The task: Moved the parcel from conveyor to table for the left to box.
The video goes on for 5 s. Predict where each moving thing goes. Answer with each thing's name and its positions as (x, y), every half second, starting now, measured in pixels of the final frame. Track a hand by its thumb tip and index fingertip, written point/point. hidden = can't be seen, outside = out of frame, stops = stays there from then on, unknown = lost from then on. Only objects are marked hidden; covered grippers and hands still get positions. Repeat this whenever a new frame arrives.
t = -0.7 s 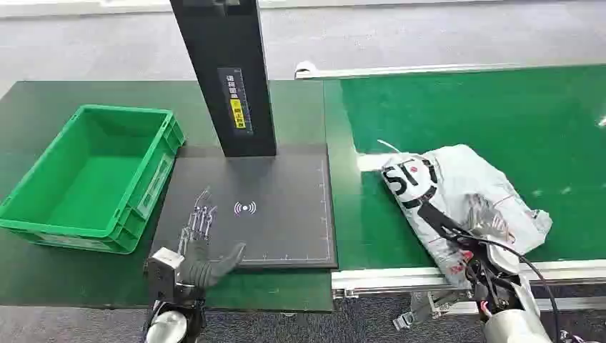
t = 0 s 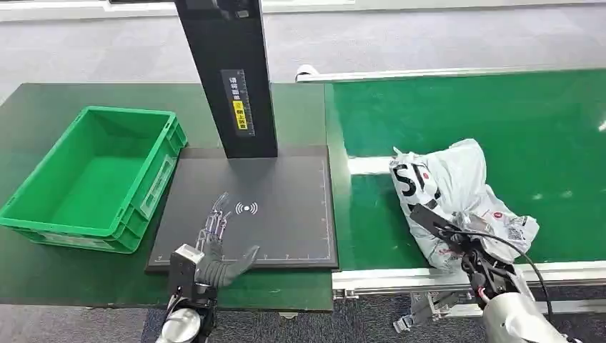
large white SF parcel bag with red and black print: (460, 204) (479, 185) (542, 184) (378, 162) (280, 166) (276, 190) (270, 193) (270, 204) (263, 210) stops
flat white mailer with thin red line: hidden hidden hidden hidden hidden hidden hidden hidden (603, 155) (601, 162) (599, 168)
left robot hand: (258, 247)/(226, 193) (250, 246)/(216, 192) (219, 228)/(158, 181) (174, 212)/(88, 173) (159, 213)/(69, 176) (162, 219)/(75, 181) (177, 219)/(95, 177) (227, 239)/(173, 187) (275, 260)/(252, 207) (278, 259)/(261, 220) (274, 256)/(261, 228)
right robot hand: (445, 227)/(460, 210) (470, 217)/(491, 197) (540, 205)/(560, 194) (408, 210)/(407, 179) (314, 215)/(303, 176) (295, 216)/(284, 182) (301, 213)/(289, 169) (311, 225)/(309, 172) (316, 239)/(327, 176) (331, 235)/(358, 172) (349, 233)/(389, 175)

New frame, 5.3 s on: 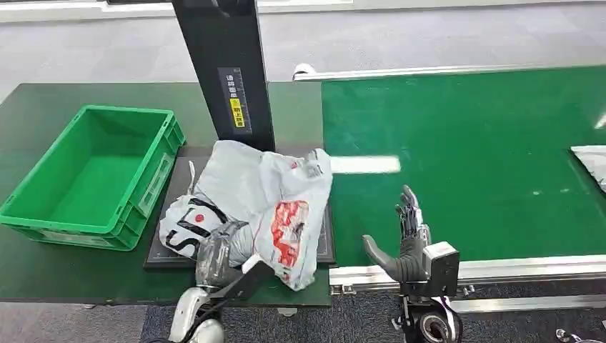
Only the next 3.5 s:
large white SF parcel bag with red and black print: (252, 209) (227, 169) (173, 133) (120, 94) (86, 91) (93, 116) (100, 140) (104, 154)
flat white mailer with thin red line: (598, 168) (597, 169) (596, 172) (593, 177) (590, 182) (587, 186) (585, 190) (583, 192)
left robot hand: (260, 254)/(246, 223) (225, 233)/(187, 188) (178, 220)/(121, 165) (143, 191)/(108, 150) (108, 160)/(74, 122) (93, 172)/(49, 137) (78, 185)/(25, 152) (69, 192)/(10, 161)
right robot hand: (365, 236)/(406, 186) (363, 239)/(401, 196) (363, 238)/(400, 198) (359, 243)/(395, 202) (358, 249)/(395, 209) (356, 252)/(391, 210) (354, 254)/(388, 211) (352, 256)/(386, 212)

